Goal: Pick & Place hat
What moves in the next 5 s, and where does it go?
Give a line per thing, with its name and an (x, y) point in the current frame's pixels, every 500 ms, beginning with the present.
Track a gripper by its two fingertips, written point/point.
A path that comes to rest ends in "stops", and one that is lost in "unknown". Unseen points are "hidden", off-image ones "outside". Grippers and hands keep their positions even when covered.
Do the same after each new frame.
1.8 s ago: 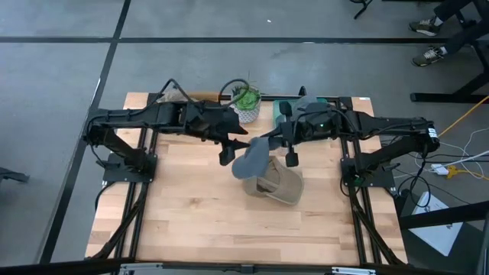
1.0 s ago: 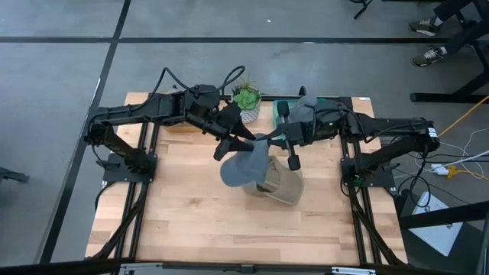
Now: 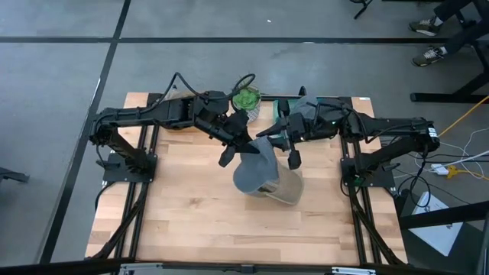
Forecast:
blue baseball cap: (256, 166) (253, 157) (260, 142) (264, 140) (268, 138) (270, 136) (268, 138) (286, 136) (296, 130) (298, 119) (301, 113)
robot's left gripper: (259, 150)/(259, 151) (255, 147)/(255, 148) (265, 132)/(265, 133) (274, 127)/(274, 128) (273, 122)/(273, 123) (271, 127)/(271, 128) (269, 128)/(270, 129) (267, 125)/(270, 133) (267, 129)/(270, 139) (255, 128)/(258, 138) (251, 131)/(254, 141)
robot's right gripper: (257, 141)/(257, 137) (273, 149)/(271, 139) (296, 149)/(296, 141) (297, 145)/(299, 137) (283, 132)/(286, 125) (275, 127)/(279, 120) (276, 127)/(276, 126) (286, 132)/(286, 131) (297, 126)/(298, 126) (309, 99)/(309, 99) (307, 88)/(307, 88)

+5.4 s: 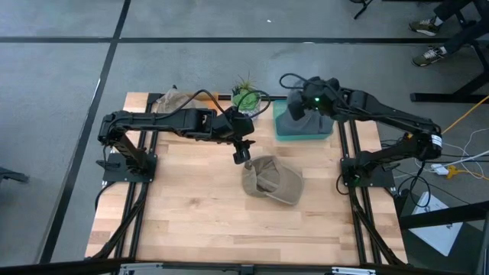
robot's left gripper: (251, 132)/(254, 142) (250, 132)/(254, 142) (250, 132)/(253, 142) (250, 133)/(253, 143) (249, 133)/(252, 143) (248, 136)/(251, 146) (251, 156)/(249, 166) (247, 161)/(246, 171) (245, 161)/(245, 171) stops
robot's right gripper: (302, 92)/(303, 92) (295, 107)/(295, 107) (318, 113)/(319, 113) (316, 119)/(320, 117) (312, 121)/(320, 113) (300, 145)/(304, 136) (298, 173)/(299, 163) (296, 202)/(296, 193) (293, 210)/(294, 200) (290, 209)/(290, 199) (286, 201)/(287, 193)

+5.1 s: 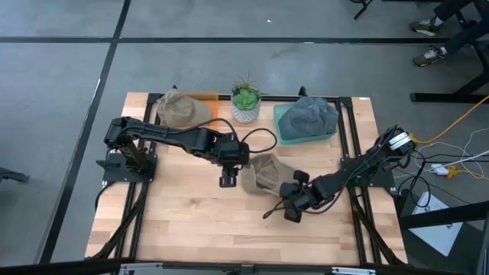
tan baseball cap: (270, 177) (263, 160) (256, 143) (251, 124) (241, 132) (240, 122) (244, 153) (242, 150) (242, 149) (243, 150) (243, 153)
robot's left gripper: (238, 160)/(238, 169) (229, 155)/(229, 165) (214, 130)/(216, 141) (204, 125)/(206, 137) (209, 128)/(210, 140) (211, 130)/(211, 141) (217, 135)/(217, 146) (222, 132)/(224, 143) (229, 125)/(232, 136) (231, 135)/(231, 135) (218, 159)/(218, 159)
robot's right gripper: (285, 199)/(287, 194) (282, 197)/(283, 197) (263, 178)/(264, 177) (260, 155)/(260, 154) (261, 161)/(261, 160) (260, 148)/(260, 147) (266, 171)/(266, 170) (265, 171)/(265, 170) (264, 169)/(264, 169) (265, 170)/(265, 169) (273, 160)/(273, 160)

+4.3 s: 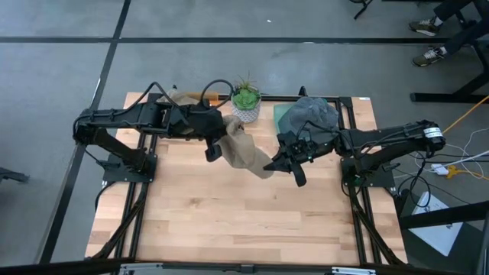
tan baseball cap: (242, 148) (243, 152) (244, 155) (244, 155) (244, 148) (243, 138) (243, 134) (244, 137) (245, 139) (244, 146) (240, 160)
robot's left gripper: (230, 129)/(231, 131) (222, 149)/(222, 149) (215, 166)/(215, 167) (211, 161)/(210, 165) (211, 149)/(211, 158) (208, 132)/(212, 143) (214, 130)/(218, 144) (224, 129)/(227, 145) (228, 139)/(229, 148) (221, 156)/(221, 158) (219, 161)/(218, 163)
robot's right gripper: (264, 169)/(264, 168) (272, 166)/(272, 165) (276, 169)/(276, 169) (279, 175)/(279, 174) (273, 162)/(273, 161) (272, 155)/(271, 155) (271, 153)/(271, 153) (271, 153)/(271, 152) (271, 153)/(271, 153) (272, 155)/(271, 154) (274, 162)/(271, 155)

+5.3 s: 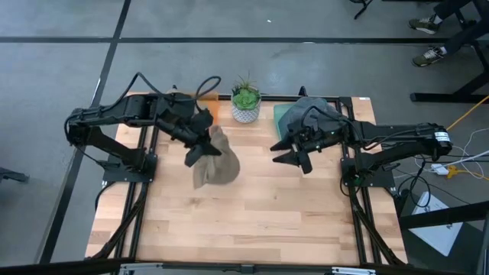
tan baseball cap: (216, 159) (242, 143) (253, 142) (256, 152) (255, 155) (253, 155) (255, 151) (255, 145) (255, 149) stops
robot's left gripper: (221, 154)/(221, 155) (243, 138)/(243, 139) (261, 139)/(261, 140) (257, 138)/(258, 140) (242, 135)/(244, 140) (231, 145)/(232, 153) (252, 140)/(252, 144) (257, 135)/(257, 138) (239, 129)/(240, 132) (238, 131)/(242, 135) (245, 136)/(252, 142)
robot's right gripper: (273, 161)/(271, 151) (267, 146)/(266, 134) (259, 144)/(260, 133) (260, 143)/(260, 142) (260, 144)/(260, 144) (260, 144)/(260, 143) (259, 143)/(259, 142) (259, 140)/(259, 140) stops

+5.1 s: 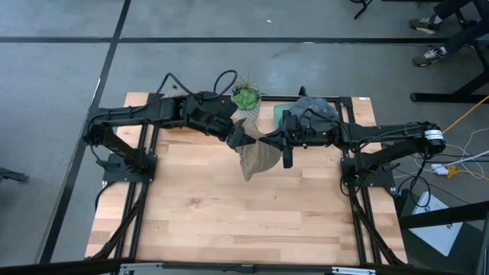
tan baseball cap: (257, 150) (256, 149) (246, 150) (235, 147) (250, 138) (239, 147) (242, 153) (241, 154) (229, 141) (215, 132) (206, 116)
robot's left gripper: (247, 136)/(255, 142) (252, 137)/(255, 141) (243, 141)/(243, 141) (239, 143)/(240, 143) (256, 128)/(256, 128) (242, 133)/(242, 133) (240, 145)/(240, 145) (242, 143)/(242, 144) (232, 138)/(233, 138) (213, 117)/(213, 117) (208, 102)/(209, 103)
robot's right gripper: (260, 139)/(260, 139) (260, 139)/(260, 139) (260, 146)/(260, 141) (260, 145)/(259, 140) (256, 146)/(256, 146) (261, 158)/(261, 158) (250, 137)/(250, 137) (252, 152)/(252, 152) (270, 144)/(270, 144) (281, 137)/(281, 137) (282, 137)/(282, 137)

